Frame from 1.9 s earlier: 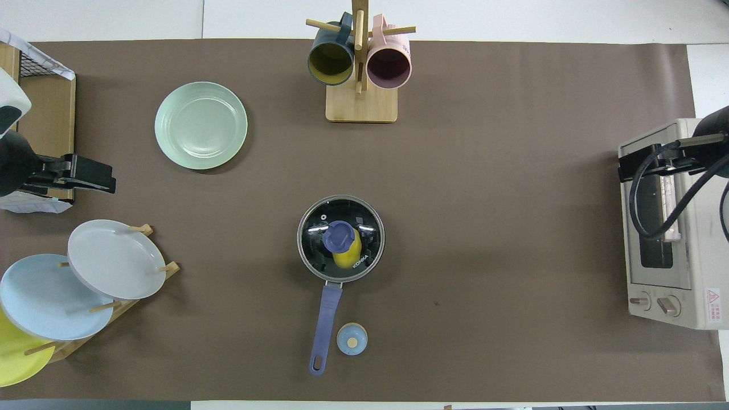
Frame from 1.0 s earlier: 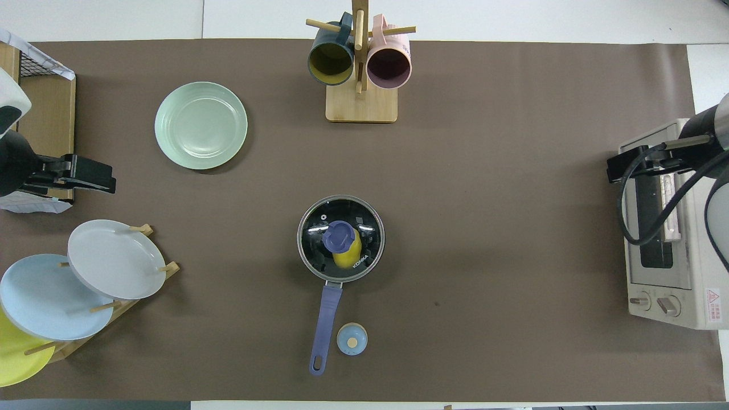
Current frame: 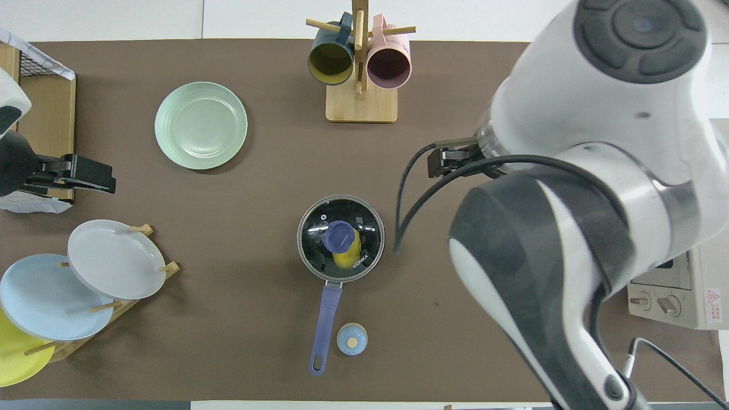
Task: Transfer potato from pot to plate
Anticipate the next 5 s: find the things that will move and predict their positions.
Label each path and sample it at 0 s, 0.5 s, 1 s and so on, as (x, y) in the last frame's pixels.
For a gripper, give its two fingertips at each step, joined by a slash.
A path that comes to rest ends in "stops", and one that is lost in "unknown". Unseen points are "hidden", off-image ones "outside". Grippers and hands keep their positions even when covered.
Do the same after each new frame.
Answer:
robot's left gripper: (108, 185)/(44, 187) (108, 185)/(44, 187) (108, 185)/(44, 187) (108, 185)/(44, 187) (108, 185)/(44, 187) (108, 185)/(44, 187) (108, 185)/(44, 187) (108, 185)/(44, 187) (109, 185)/(45, 187) (118, 187)/(54, 187) (194, 190)/(132, 194)
robot's right gripper: (509, 169)/(448, 173) (377, 196)/(321, 195) (368, 224)/(318, 226) (363, 231)/(315, 236) (359, 227)/(313, 233) (358, 227)/(314, 233) (355, 226)/(319, 232) (353, 226)/(322, 231) (357, 221)/(325, 226) (438, 157)/(405, 166) (505, 134)/(473, 144)

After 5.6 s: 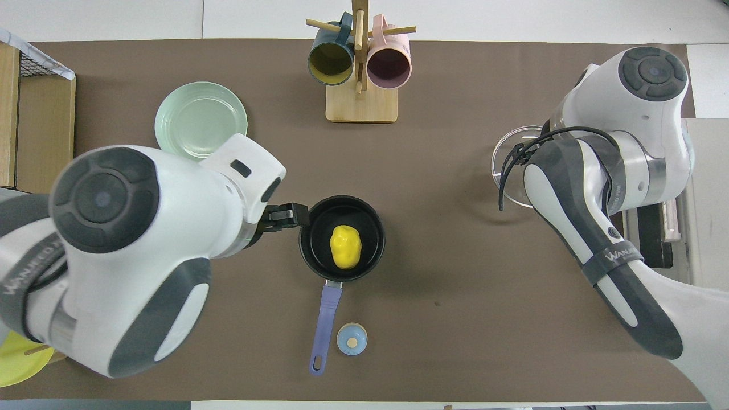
glass lid with blue knob: (533, 167) (534, 180) (535, 193) (536, 205) stops
yellow potato: (345, 246) hidden hidden hidden hidden hidden hidden hidden (320, 227) (229, 168) (180, 134)
robot's left gripper: (296, 219)/(241, 226) (363, 238)/(319, 246) (364, 236)/(322, 244) (369, 244)/(328, 250) (371, 248)/(330, 254) (371, 248)/(332, 253) (365, 247)/(339, 249) (352, 237)/(326, 240) (331, 227)/(302, 231) (234, 164)/(203, 168) (186, 126)/(160, 128)
robot's right gripper: (550, 151)/(521, 159) (552, 176)/(524, 184) (553, 191)/(526, 198) (568, 179)/(526, 189) (610, 164)/(559, 174) (668, 177)/(608, 187) (679, 181)/(618, 190) (687, 182)/(626, 190) (700, 184)/(636, 193) stops

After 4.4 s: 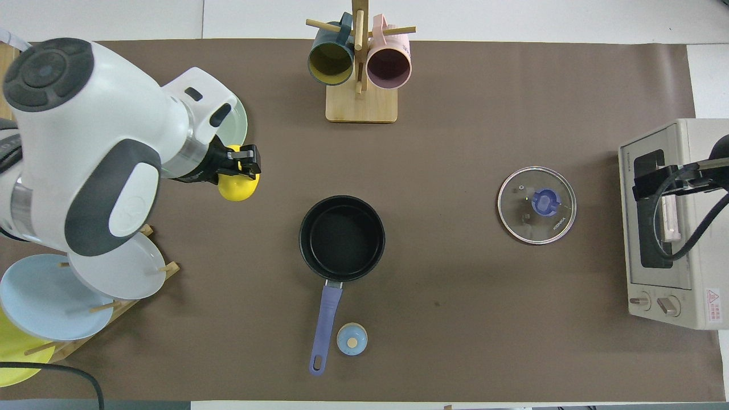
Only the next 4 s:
yellow potato: (238, 174) (183, 137) (193, 125) (199, 127) stops
robot's left gripper: (251, 173)/(220, 178) (184, 127)/(157, 130) (202, 127)/(178, 128) (207, 134)/(182, 135) (186, 123)/(142, 126) (86, 149)/(24, 156) (91, 196)/(28, 202) (81, 186)/(16, 192) (84, 187)/(20, 193)

